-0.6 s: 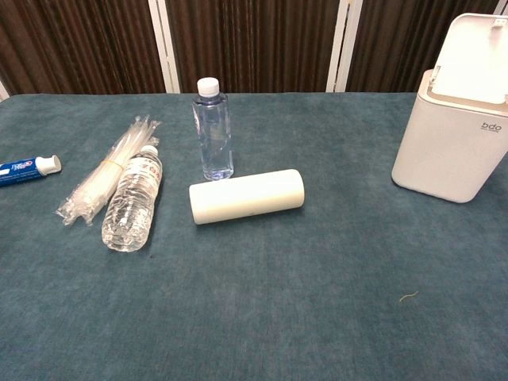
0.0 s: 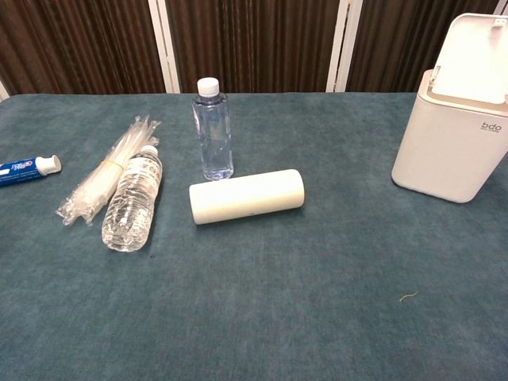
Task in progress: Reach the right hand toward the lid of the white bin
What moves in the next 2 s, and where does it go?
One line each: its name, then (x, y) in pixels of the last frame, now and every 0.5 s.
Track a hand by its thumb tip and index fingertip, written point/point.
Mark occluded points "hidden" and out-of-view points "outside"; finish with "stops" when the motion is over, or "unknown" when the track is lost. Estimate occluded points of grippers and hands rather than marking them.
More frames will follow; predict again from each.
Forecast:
white bin lid: (479, 59) (479, 59) (479, 59) (475, 85) (473, 90)
right hand: outside outside outside (486, 87)/(506, 76) (485, 58)/(506, 54)

